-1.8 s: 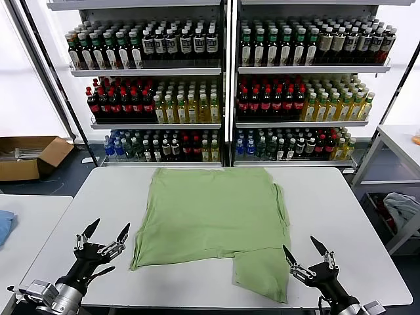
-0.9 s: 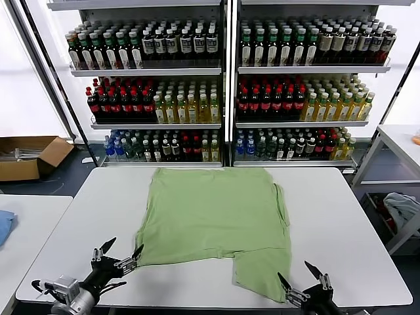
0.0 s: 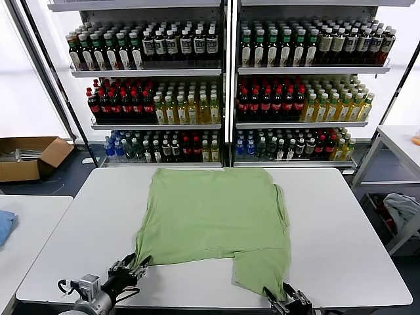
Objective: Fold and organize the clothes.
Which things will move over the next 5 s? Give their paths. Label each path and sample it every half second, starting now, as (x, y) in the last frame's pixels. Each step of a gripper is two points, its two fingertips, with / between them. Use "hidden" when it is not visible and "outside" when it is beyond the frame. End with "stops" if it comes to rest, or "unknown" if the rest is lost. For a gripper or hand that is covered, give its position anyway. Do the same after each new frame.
green polo shirt: (217, 220) (218, 219) (215, 223) (213, 229) (214, 216) (213, 211) (212, 209) (211, 209) (212, 210) (212, 212) (210, 224)
robot's left gripper: (140, 258)/(152, 260) (146, 260)/(147, 261) (140, 259)/(141, 259) (138, 256)/(140, 256) (143, 224)/(144, 224) (145, 212)/(147, 212) (131, 213)/(142, 211) (126, 225)/(148, 222) (135, 230)/(146, 229) (140, 233)/(141, 233) (132, 247)/(133, 247)
robot's right gripper: (276, 289)/(266, 293) (265, 280)/(263, 280) (268, 278)/(266, 279) (270, 272)/(269, 273) (273, 230)/(272, 230) (265, 211)/(264, 211) (272, 211)/(260, 215) (288, 227)/(266, 234) (277, 237)/(267, 240) (275, 244)/(273, 244) (280, 253)/(278, 253)

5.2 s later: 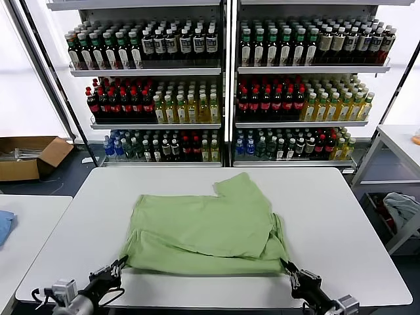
green polo shirt: (209, 232) (205, 249) (204, 251) (204, 251) (204, 251) (204, 251) (204, 251) (204, 250) (202, 250) (201, 254) (203, 267)
robot's left gripper: (126, 259)/(127, 259) (113, 273)/(120, 273) (98, 244)/(121, 247) (108, 218)/(132, 222) (115, 207)/(137, 209) (121, 209)/(142, 210) (131, 213)/(142, 213) (135, 211)/(136, 211) (131, 199)/(133, 199) (129, 209)/(130, 209) (125, 241)/(127, 241)
robot's right gripper: (282, 265)/(280, 265) (292, 276)/(281, 280) (299, 236)/(274, 244) (273, 199)/(253, 206) (259, 184)/(241, 190) (253, 186)/(235, 191) (243, 189)/(233, 192) (237, 187)/(236, 188) (241, 183)/(239, 183) (260, 202)/(258, 202) (271, 239)/(269, 240)

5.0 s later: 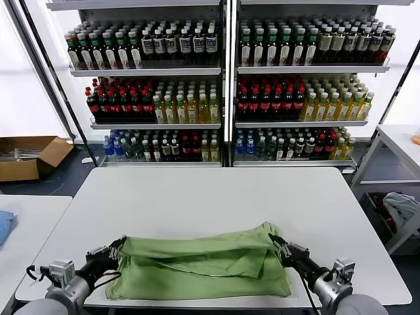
green polo shirt: (203, 266) (206, 268) (207, 268) (208, 268) (205, 267) (187, 260) (167, 256) (148, 252) (137, 251) (138, 253) (140, 255)
robot's left gripper: (125, 239)/(127, 239) (107, 250)/(124, 252) (103, 257)/(132, 256) (114, 271)/(133, 268) (127, 271)/(130, 271) (107, 245)/(109, 245) (39, 217)/(41, 217) (75, 204)/(77, 204) (131, 221)/(133, 221) (163, 245)/(172, 246) (138, 228)/(163, 232)
robot's right gripper: (270, 238)/(268, 238) (294, 239)/(280, 242) (329, 227)/(304, 230) (340, 223)/(313, 226) (342, 219)/(314, 222) (343, 214)/(315, 217) (341, 212)/(313, 216) (338, 215)/(309, 218) (333, 217)/(305, 221) stops

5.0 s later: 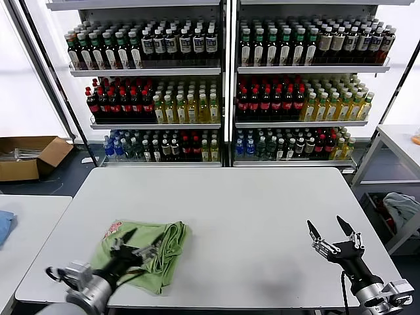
green polo shirt: (140, 255) (140, 255) (142, 255) (140, 253) (104, 248) (68, 242) (69, 238) (123, 239) (164, 246) (173, 249) (174, 249)
robot's left gripper: (138, 228)/(163, 232) (83, 225)/(109, 223) (95, 241)/(120, 238) (114, 242)/(124, 241) (112, 243)/(113, 243) (42, 229)/(44, 228) (30, 209)/(32, 209) (141, 222)/(143, 221) (191, 229)/(197, 229) (172, 221)/(192, 219) (113, 207)/(142, 204)
robot's right gripper: (334, 219)/(306, 222) (329, 219)/(302, 223) (332, 217)/(305, 222) (333, 215)/(305, 220) (331, 215)/(303, 220) (328, 214)/(301, 218) (331, 214)/(303, 218) (333, 214)/(305, 217) (331, 216)/(303, 220) (295, 225)/(269, 231) (229, 246)/(207, 258)

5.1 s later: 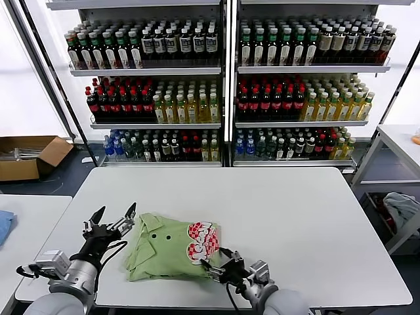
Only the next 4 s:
green polo shirt: (174, 249) (195, 250) (215, 250) (224, 250) stops
robot's left gripper: (108, 206)/(136, 203) (96, 206)/(126, 202) (92, 208)/(123, 203) (93, 210)/(124, 205) (94, 213)/(124, 208) (93, 211)/(124, 205) (97, 212)/(127, 208) (102, 212)/(132, 210) (106, 212)/(135, 212)
robot's right gripper: (221, 250)/(201, 263) (208, 261)/(202, 266) (244, 256)/(242, 257) (271, 242)/(257, 251) (252, 239)/(230, 251) (252, 230)/(229, 242) (297, 214)/(271, 222) (326, 223)/(298, 228) (336, 226)/(307, 231)

